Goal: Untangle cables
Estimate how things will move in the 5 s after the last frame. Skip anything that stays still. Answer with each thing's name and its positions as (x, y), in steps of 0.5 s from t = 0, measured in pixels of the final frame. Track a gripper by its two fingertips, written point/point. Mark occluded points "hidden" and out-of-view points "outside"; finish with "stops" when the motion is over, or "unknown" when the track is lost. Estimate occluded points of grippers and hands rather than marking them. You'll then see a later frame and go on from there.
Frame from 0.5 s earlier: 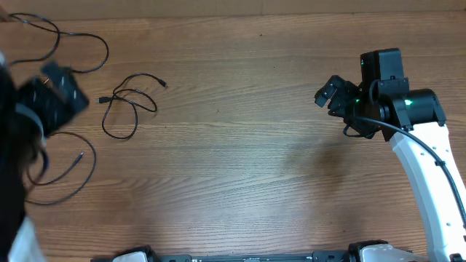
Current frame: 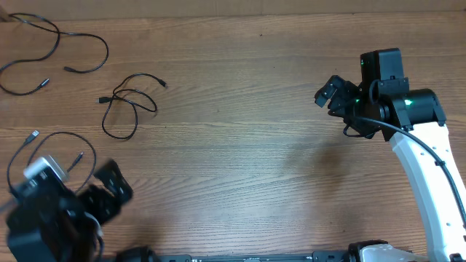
robot's left gripper: (78, 191)/(118, 164) (117, 206)/(152, 186) (120, 214)/(160, 204) (119, 198)/(162, 199) (131, 159)/(171, 163) (140, 152)/(178, 159) (134, 152)/(173, 156) (129, 153)/(168, 154) stops

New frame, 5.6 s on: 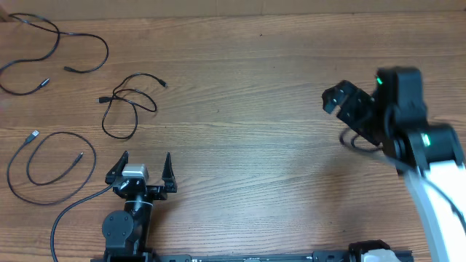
robot's right gripper: (328, 96)/(358, 118) (350, 148)/(378, 161) (362, 146)/(387, 154) (367, 141)/(396, 150) (351, 141)/(382, 150) (350, 141)/(387, 148) (342, 144)/(382, 145) (341, 145)/(381, 145) (341, 145)/(381, 145) (347, 144)/(387, 146) (348, 144)/(388, 146)

